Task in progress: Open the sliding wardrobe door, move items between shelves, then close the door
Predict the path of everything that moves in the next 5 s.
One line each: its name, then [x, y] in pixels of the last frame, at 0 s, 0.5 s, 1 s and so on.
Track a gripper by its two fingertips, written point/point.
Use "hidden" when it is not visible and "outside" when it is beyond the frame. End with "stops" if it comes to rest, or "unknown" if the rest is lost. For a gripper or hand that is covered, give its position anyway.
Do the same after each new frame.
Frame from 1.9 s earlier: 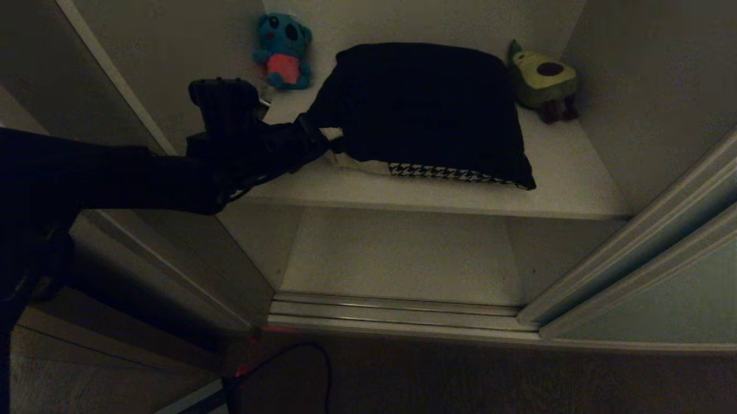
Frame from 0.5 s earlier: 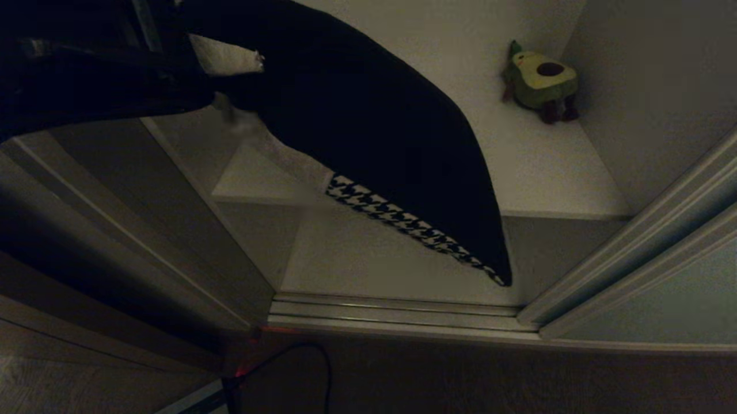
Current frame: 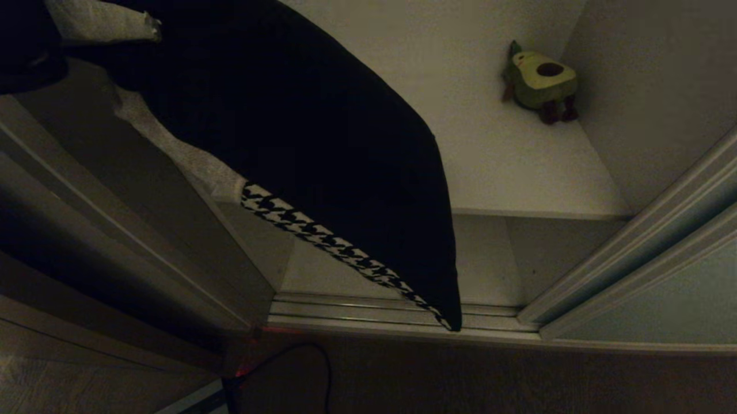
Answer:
black cushion with houndstooth patch: [288, 138] [249, 138] [242, 128] [250, 118] [245, 127] [218, 141] [115, 224] [146, 233] [173, 244] [247, 246] [292, 247]
robot's left gripper: [114, 8]/[124, 1] outside outside outside outside outside outside [22, 17]/[20, 10] [117, 59]/[118, 53] [209, 104]/[215, 101] [253, 97]/[260, 95]

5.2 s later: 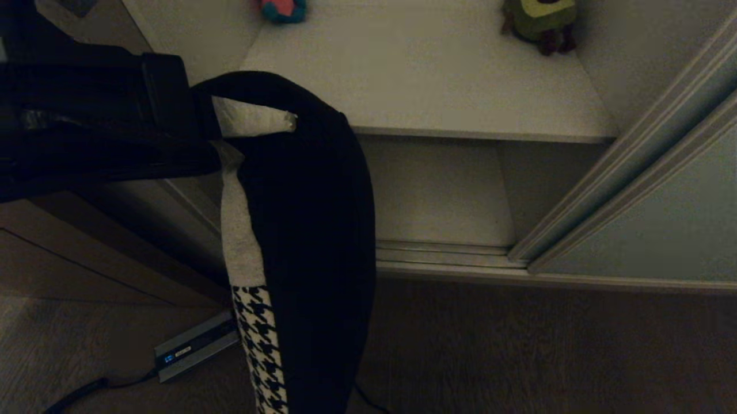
black cushion with houndstooth patch: [299, 247] [332, 253] [351, 230] [351, 225] [352, 211] [370, 198] [392, 184] [405, 175] [397, 161] [379, 152] [362, 134]
robot's left gripper: [265, 104]/[273, 102] [296, 119]/[303, 118] [313, 119]/[320, 118] [321, 139]/[328, 139] [323, 143]/[331, 143] [332, 148]/[339, 149] [341, 152]/[348, 152] [343, 132]/[351, 132] [307, 33]/[316, 30] outside outside

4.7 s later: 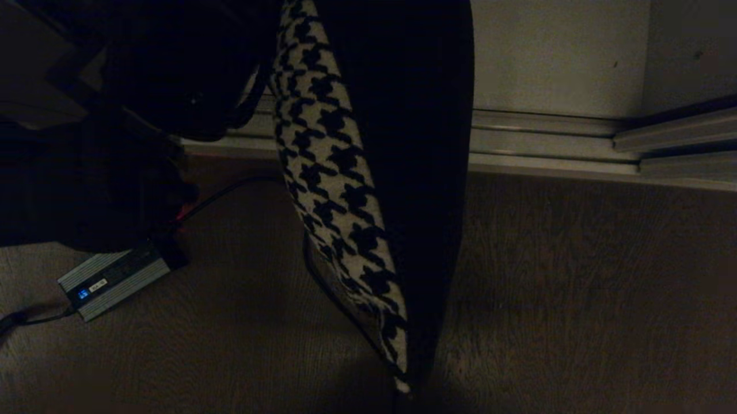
black cushion with houndstooth patch: [375, 147] [355, 128] [362, 108] [370, 88] [391, 84] [400, 93] [413, 91] [428, 87] [434, 86] [440, 88] [449, 92]
robot's left gripper: outside outside outside outside outside outside outside outside outside [270, 0]/outside outside

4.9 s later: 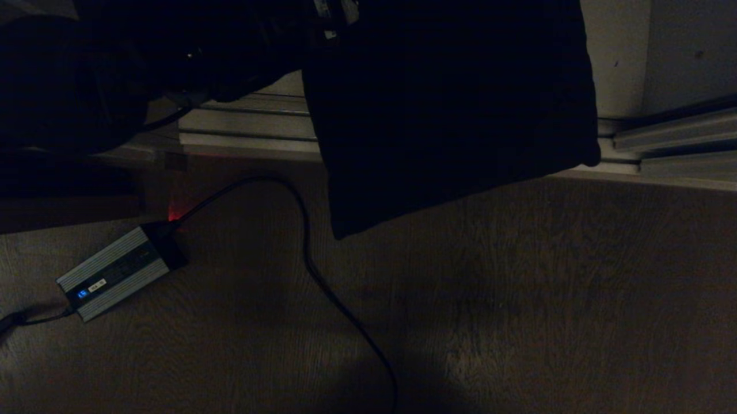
black cushion with houndstooth patch: [449, 92] [449, 92] [449, 92] [445, 80] [440, 66] [435, 53] [435, 53] [435, 53] [435, 53] [433, 48] [428, 36]
robot's left gripper: [291, 11]/outside outside [374, 134]/[375, 133] [384, 126]/[385, 126] [355, 19]/[356, 19] outside [446, 10]/[448, 9] [502, 139]/[503, 139] [501, 192]/[503, 192] [487, 155]/[488, 155] [488, 86]/[489, 86]

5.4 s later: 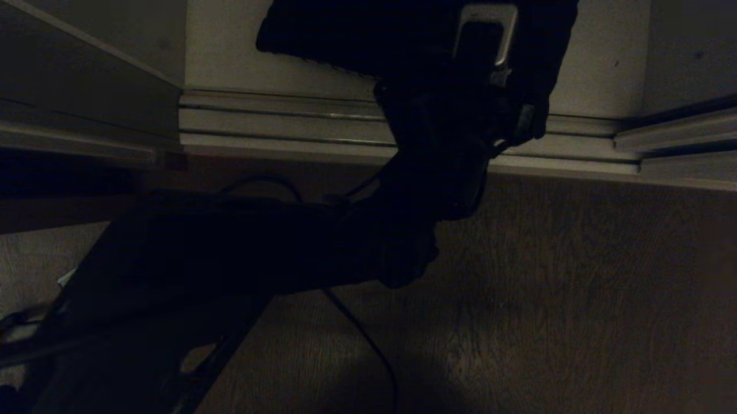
robot's left gripper: [499, 54]/[500, 54] outside outside [330, 36]/[332, 36] [346, 9]/[348, 8] outside [306, 5]/[307, 5] [175, 70]/[176, 70] [40, 89]/[42, 89] outside outside

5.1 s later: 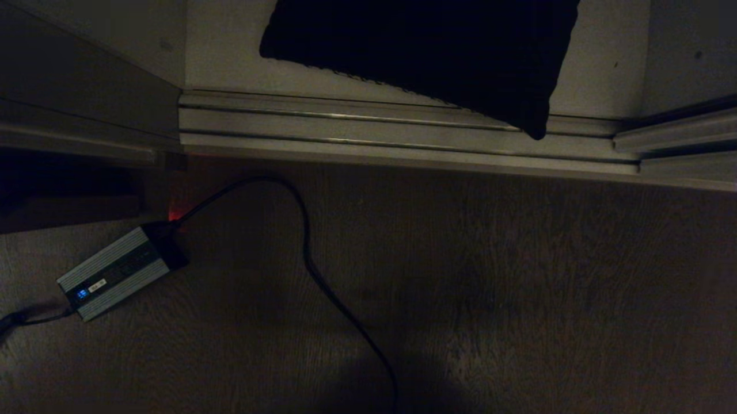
robot's left gripper: outside outside [11, 47]/[13, 47] [30, 92]/[31, 92] outside outside outside outside outside stops

